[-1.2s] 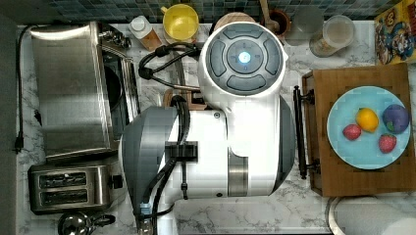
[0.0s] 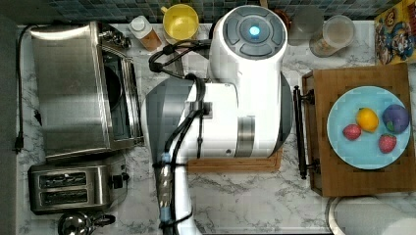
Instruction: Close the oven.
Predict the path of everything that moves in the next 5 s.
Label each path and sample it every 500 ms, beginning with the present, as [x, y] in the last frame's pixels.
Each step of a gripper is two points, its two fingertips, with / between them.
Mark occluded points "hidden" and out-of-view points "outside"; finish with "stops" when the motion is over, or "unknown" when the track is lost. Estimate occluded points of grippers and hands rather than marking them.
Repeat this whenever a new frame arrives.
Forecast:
glass toaster oven door: [160, 96] [160, 96] [160, 96] [160, 96] [160, 96] [160, 96] [160, 96] [160, 96] [157, 96] [151, 95] [144, 95]
gripper: [226, 99]/[219, 99] [223, 96]/[216, 96] [213, 93]/[208, 93] [207, 97]/[202, 97] [206, 91]/[201, 90] [202, 105]/[198, 104] [196, 107]/[192, 106] [190, 106]/[186, 105] [188, 105]/[184, 104] [179, 103]/[175, 102] [165, 99]/[161, 99]

